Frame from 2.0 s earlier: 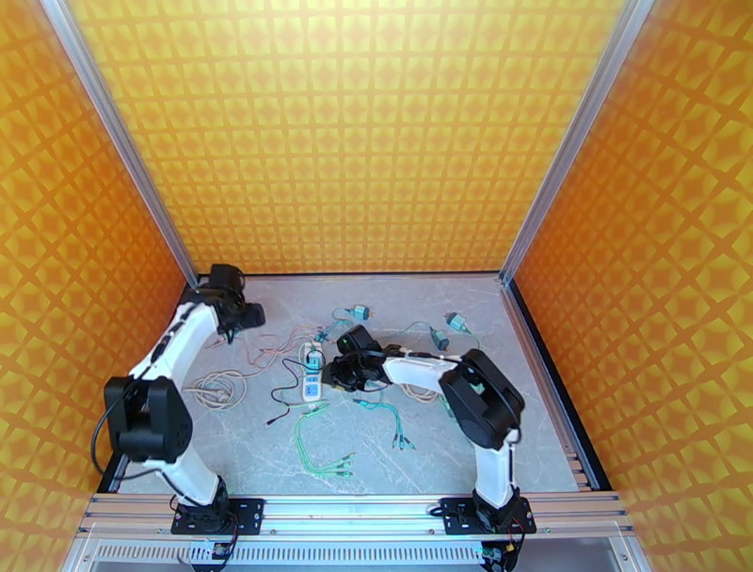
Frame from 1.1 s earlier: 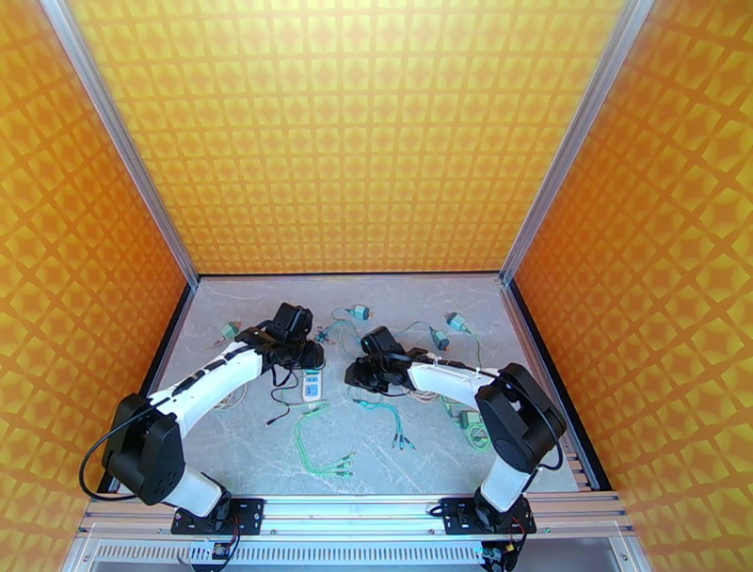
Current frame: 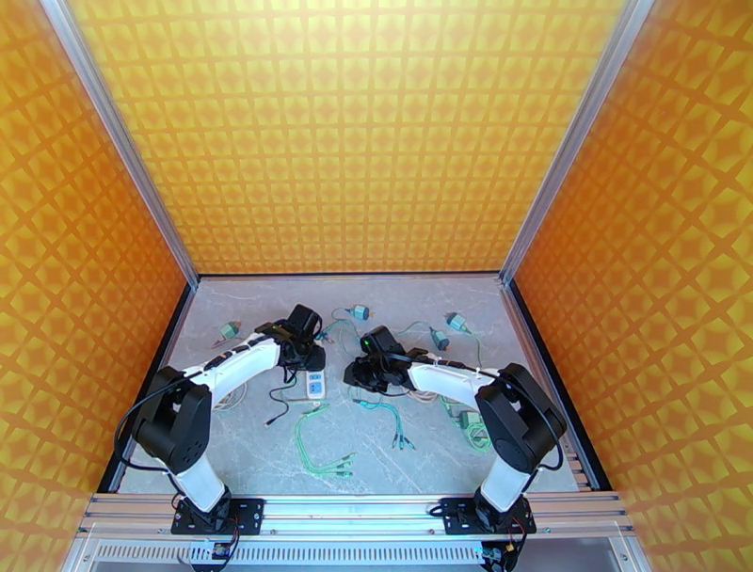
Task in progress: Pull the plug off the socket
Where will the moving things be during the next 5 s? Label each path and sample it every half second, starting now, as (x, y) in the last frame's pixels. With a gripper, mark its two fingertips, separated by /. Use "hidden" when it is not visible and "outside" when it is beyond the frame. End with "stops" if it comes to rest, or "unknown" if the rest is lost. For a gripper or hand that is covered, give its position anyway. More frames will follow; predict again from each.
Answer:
left gripper: (306, 357)/(324, 360) (307, 357)/(325, 360) (307, 357)/(326, 360) (308, 359)/(326, 362) (308, 358)/(325, 362) (309, 357)/(325, 361) (309, 357)/(326, 360) (306, 354)/(322, 358) (295, 352)/(311, 358) (252, 373)/(267, 378) (237, 393)/(254, 397)
right gripper: (346, 384)/(347, 378) (345, 384)/(346, 378) (345, 384)/(346, 378) (344, 384)/(345, 378) (332, 389)/(333, 383) (326, 390)/(327, 384) (321, 390)/(322, 384) stops

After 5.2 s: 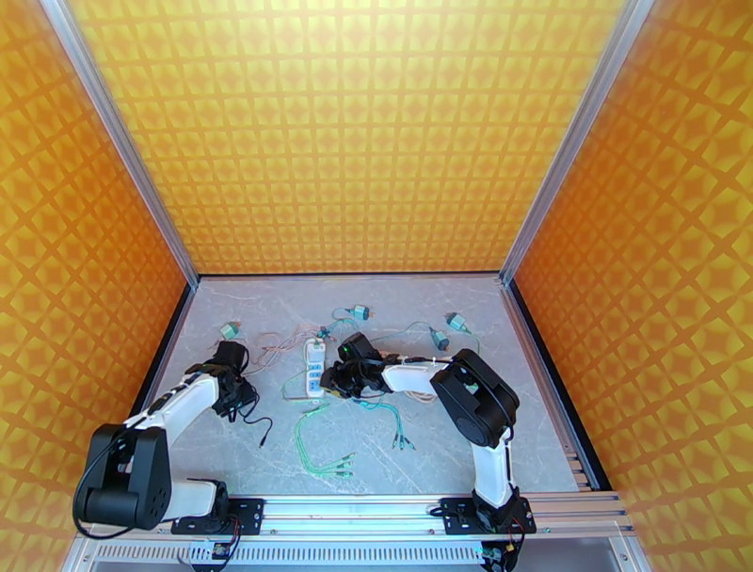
left gripper: (237, 398)/(254, 401) (234, 385)/(257, 389) (242, 370)/(267, 375) (284, 348)/(303, 356) (296, 347)/(317, 353) (308, 346)/(331, 351) (308, 347)/(330, 351) stops
right gripper: (320, 388)/(321, 382) (320, 388)/(321, 382) (320, 386)/(322, 380) (323, 382)/(325, 376) (329, 381)/(330, 375) (334, 380)/(335, 374) (330, 377)/(331, 372) (326, 375)/(327, 370) stops

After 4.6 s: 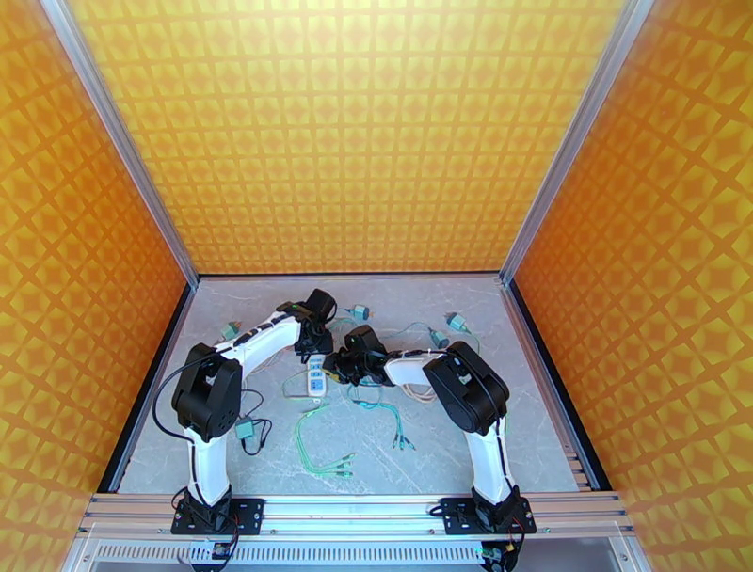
left gripper: (309, 345)/(328, 348) (307, 342)/(326, 345) (294, 344)/(312, 348) (280, 361)/(297, 365) (269, 384)/(288, 388) (264, 386)/(289, 388) (254, 378)/(286, 380) (237, 362)/(269, 364) (221, 347)/(252, 348) (214, 350)/(252, 348) (208, 352)/(252, 348)
right gripper: (322, 372)/(324, 367) (322, 372)/(324, 367) (325, 355)/(326, 350) (339, 341)/(340, 335) (358, 341)/(360, 335) (362, 348)/(363, 342) (373, 349)/(382, 345) (398, 346)/(429, 346) (424, 343)/(475, 347) (429, 344)/(480, 349) (434, 345)/(485, 351)

